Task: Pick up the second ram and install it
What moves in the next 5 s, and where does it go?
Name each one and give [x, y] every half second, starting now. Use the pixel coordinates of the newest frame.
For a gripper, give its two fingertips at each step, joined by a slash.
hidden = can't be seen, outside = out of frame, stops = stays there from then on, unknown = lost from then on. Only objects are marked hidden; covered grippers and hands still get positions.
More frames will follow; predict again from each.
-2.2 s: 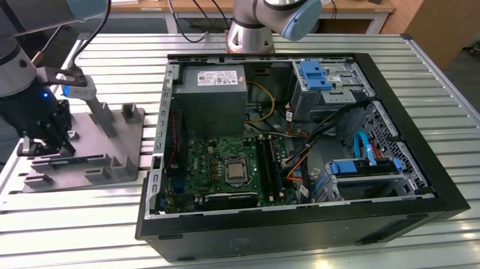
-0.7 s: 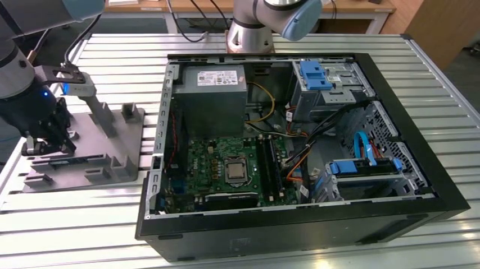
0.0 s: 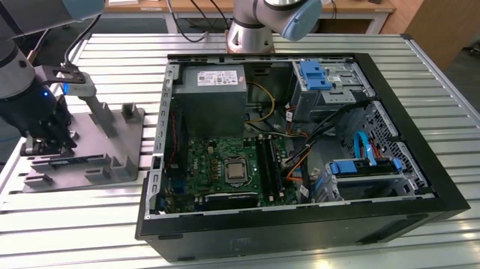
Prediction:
gripper: [73, 153]/[72, 157] [74, 149]/[71, 160] [74, 152]/[71, 163] [75, 154]/[72, 165] [78, 158]/[75, 169] [80, 161]/[77, 171] [81, 161]/[78, 172] [81, 162]/[78, 171] [80, 166]/[79, 168] stops

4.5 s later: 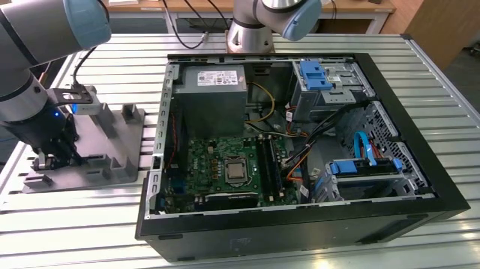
RAM stick: [70, 160] [69, 160] [69, 160] [68, 159] [65, 157] [63, 155] [60, 154] [59, 152] [57, 150] [55, 148] [53, 146]
gripper: [80, 166]/[79, 167] [80, 166]/[79, 167] [80, 166]/[79, 167] [79, 165]/[78, 166] [76, 162]/[76, 164] [74, 160]/[73, 161] [72, 158]/[71, 159] [70, 156]/[70, 158] [69, 155]/[68, 156] [67, 153]/[67, 155] [66, 151]/[65, 153]

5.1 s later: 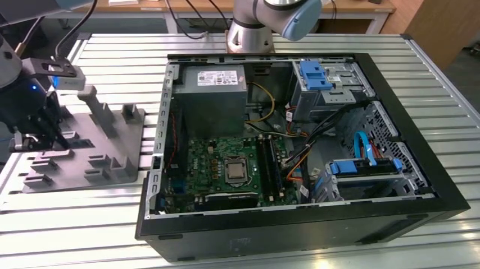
RAM stick: [53, 146] [51, 144] [49, 143] [47, 141] [45, 139] [44, 137] [42, 135] [41, 133] [40, 131] [38, 130] [36, 128]
gripper: [65, 151]/[65, 153] [64, 149]/[63, 151] [62, 148]/[62, 149] [60, 146]/[60, 148] [59, 144]/[58, 146] [57, 143]/[56, 144] [55, 141]/[55, 143] [54, 139]/[53, 141] [52, 138]/[51, 139] [50, 136]/[50, 138] [49, 134]/[48, 136]

